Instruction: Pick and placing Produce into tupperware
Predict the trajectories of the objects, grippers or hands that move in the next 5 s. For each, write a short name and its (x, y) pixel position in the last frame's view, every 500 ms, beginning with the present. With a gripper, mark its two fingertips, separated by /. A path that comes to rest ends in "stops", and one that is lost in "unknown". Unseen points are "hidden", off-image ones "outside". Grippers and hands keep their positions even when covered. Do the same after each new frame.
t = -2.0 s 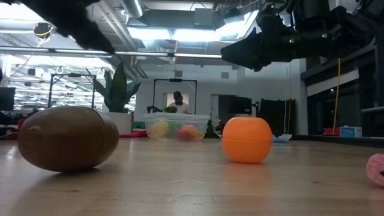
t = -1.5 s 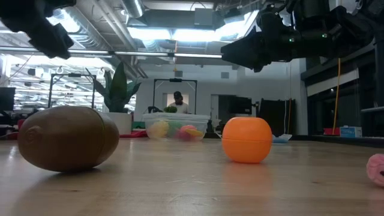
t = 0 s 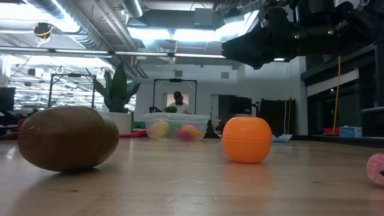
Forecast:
robot's left gripper: outside outside outside outside outside outside outside outside outside outside outside/(54, 122)
robot's right gripper: (222, 47)/(222, 54) (222, 48)/(222, 54) (222, 49)/(222, 54) (223, 52)/(222, 57) (226, 51)/(224, 57) (233, 42)/(228, 50) (238, 45)/(230, 51) (238, 46)/(231, 53) (241, 43)/(233, 50) stops

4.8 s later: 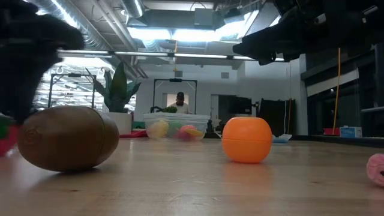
red toy strawberry: (4, 136) (12, 136) (18, 136) (15, 136) (12, 136) (11, 136) (10, 136) (39, 103) (80, 42) (104, 14) (134, 20)
robot's left gripper: outside/(21, 127) (1, 129)/(52, 125) outside/(48, 140) outside/(33, 145) (5, 139)/(40, 144) (1, 141)/(30, 146) (5, 141)/(24, 145) (18, 121)/(28, 122) (85, 44)/(90, 34) (93, 22)/(97, 12) (130, 29)/(135, 22)
robot's right gripper: (243, 43)/(234, 50) (243, 43)/(234, 50) (249, 38)/(238, 46) (250, 39)/(238, 47) (250, 39)/(238, 47) (249, 38)/(238, 47) (249, 38)/(238, 47) (249, 39)/(238, 47) (247, 25)/(236, 35) (245, 12)/(235, 24) (251, 5)/(237, 20)

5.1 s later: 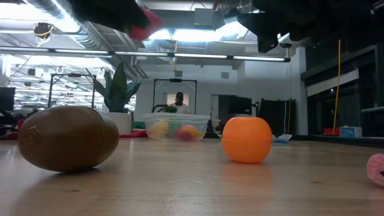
red toy strawberry: (144, 25) (193, 52) (203, 52) (192, 66) (184, 80) (177, 88) (171, 83) (169, 90) (169, 99) (169, 109) (169, 116)
robot's left gripper: (141, 34)/(146, 28) (189, 59)/(194, 54) (203, 57)/(207, 50) (192, 72)/(197, 68) (182, 85)/(187, 84) (178, 100)/(182, 100) (168, 86)/(170, 86) (168, 95)/(170, 95) (167, 101)/(169, 100) (167, 111)/(169, 111) (167, 121)/(168, 120)
robot's right gripper: (252, 4)/(238, 19) (241, 20)/(233, 31) (253, 32)/(248, 42) (247, 51)/(248, 58) (245, 58)/(248, 63) (245, 58)/(248, 63) (245, 61)/(249, 65) (246, 66)/(249, 70) (246, 67)/(249, 71) (246, 69)/(250, 73) (247, 72)/(250, 75)

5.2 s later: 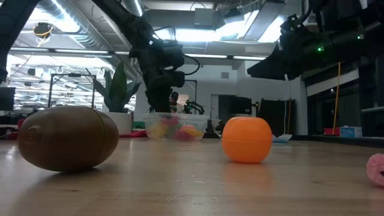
red toy strawberry: (169, 119) (158, 130) stops
robot's left gripper: (167, 121)/(169, 119) (157, 123)/(159, 122) (180, 94)/(182, 92) (175, 51)/(176, 45) (147, 44)/(144, 35) (139, 49)/(135, 40) (139, 49)/(135, 41) (139, 49)/(135, 41) (139, 50)/(135, 40) (132, 41)/(124, 29) (118, 27)/(101, 10)
robot's right gripper: (247, 72)/(250, 75) (247, 72)/(250, 75) (247, 71)/(250, 74) (246, 59)/(247, 63) (253, 45)/(247, 53) (253, 49)/(248, 56) (254, 49)/(247, 60) (265, 47)/(252, 63) (322, 49)/(289, 70) (327, 26)/(291, 55) (269, 63)/(268, 83)

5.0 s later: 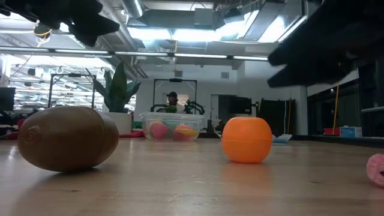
toy orange: (247, 140) (247, 140) (247, 140) (247, 140) (247, 140) (247, 140) (246, 140) (235, 119) (219, 86) (202, 52) (192, 34)
robot's right gripper: (269, 63)/(268, 83) (288, 94)/(277, 112) (274, 112)/(275, 124) (264, 142)/(268, 147) (241, 154)/(247, 156) (228, 152)/(235, 155) (230, 154)/(235, 156) (218, 132)/(224, 139) (200, 57)/(203, 73) (183, 29)/(179, 48) (184, 29)/(178, 47)

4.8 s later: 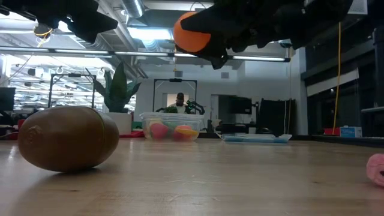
toy orange: (193, 32) (192, 38) (191, 44) (191, 44) (189, 52) (192, 60) (194, 60) (194, 54) stops
robot's left gripper: (116, 24)/(97, 8) (117, 23)/(98, 6) (138, 40)/(134, 23) (140, 40)/(138, 21) (162, 50)/(161, 26) (183, 58)/(184, 34) (187, 60)/(189, 37) (183, 65)/(183, 43) (182, 64)/(184, 41) (183, 62)/(185, 38) (183, 60)/(186, 36)
robot's right gripper: (183, 27)/(178, 46) (184, 31)/(178, 48) (182, 43)/(178, 55) (182, 45)/(178, 56) (180, 54)/(179, 60) (184, 64)/(182, 69) (184, 64)/(182, 69) (186, 57)/(184, 62) stops

